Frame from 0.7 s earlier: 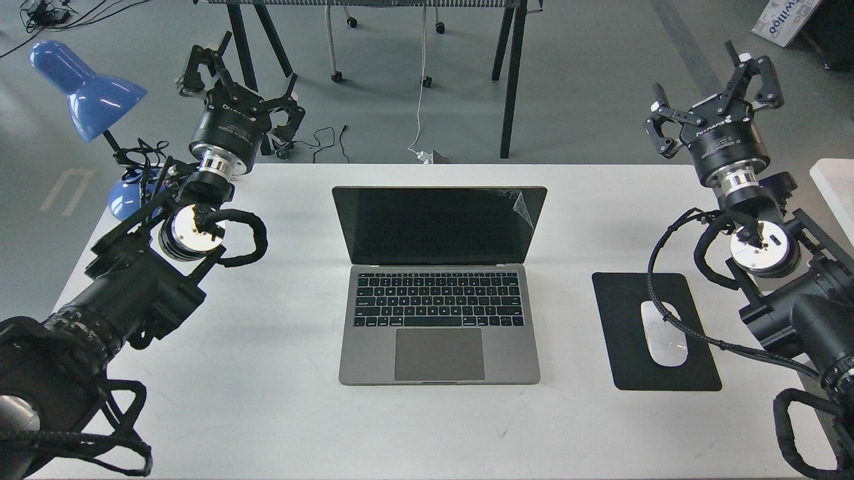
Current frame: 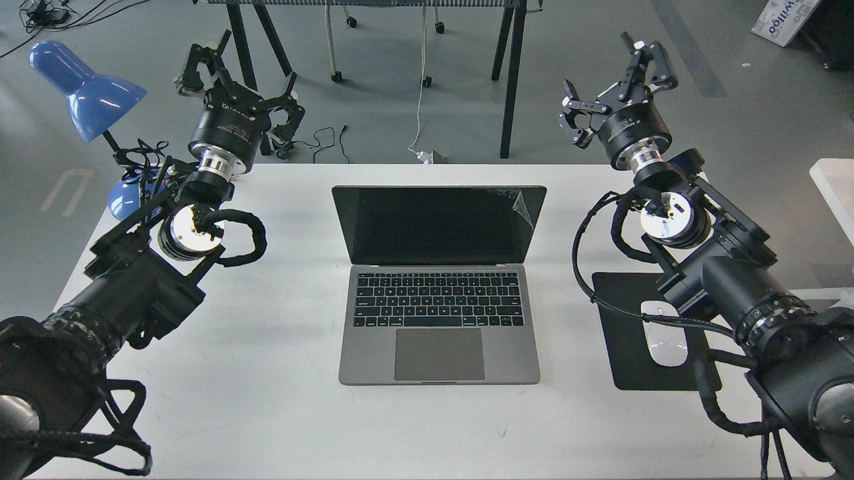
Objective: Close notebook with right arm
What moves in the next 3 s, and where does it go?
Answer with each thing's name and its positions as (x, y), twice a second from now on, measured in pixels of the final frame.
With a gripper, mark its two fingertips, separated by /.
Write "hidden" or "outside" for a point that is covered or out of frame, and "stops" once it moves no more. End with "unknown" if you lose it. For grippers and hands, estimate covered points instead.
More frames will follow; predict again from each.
grey laptop: (439, 285) (439, 285) (439, 302) (439, 322) stops
robot's right gripper: (636, 37)/(579, 79) (553, 66)/(513, 114) (547, 106)/(506, 154) (530, 186)/(501, 237) (498, 269)/(485, 321) (507, 286)/(497, 337) (534, 223)/(511, 272)

